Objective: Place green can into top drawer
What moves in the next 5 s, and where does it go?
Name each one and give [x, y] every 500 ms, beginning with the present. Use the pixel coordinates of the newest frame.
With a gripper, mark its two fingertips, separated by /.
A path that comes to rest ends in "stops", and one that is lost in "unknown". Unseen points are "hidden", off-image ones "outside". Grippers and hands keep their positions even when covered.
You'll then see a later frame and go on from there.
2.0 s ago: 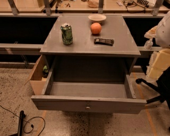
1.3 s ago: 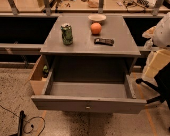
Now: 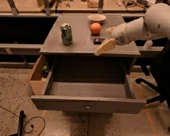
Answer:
green soda can: [67, 34] [67, 34] [67, 34] [67, 34] [67, 34] [66, 34] [67, 33] [70, 34] [75, 42] [78, 50] [76, 52]
robot gripper: [96, 54]/[107, 31] [94, 54]/[105, 31] [86, 50]/[98, 29] [75, 45]/[89, 27] [67, 41]/[78, 26] [60, 36]/[67, 26] [58, 32]/[63, 25] [62, 34]/[67, 25] [67, 42]/[72, 33] [70, 50]/[75, 40] [69, 52]/[73, 42]

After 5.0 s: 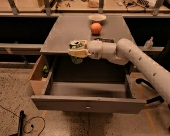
green soda can: [76, 52] [75, 62] [73, 72] [73, 74] [71, 80] [70, 83] [69, 85] [69, 85] stops
robot gripper: [69, 52]/[73, 42] [67, 62]/[72, 52] [65, 73]/[70, 62] [64, 75]/[70, 64] [63, 81]/[68, 71] [62, 85]/[66, 74] [61, 87]/[65, 76] [61, 90]/[67, 75] [64, 94]/[70, 70] [65, 86]/[72, 66] [67, 78]/[73, 61]

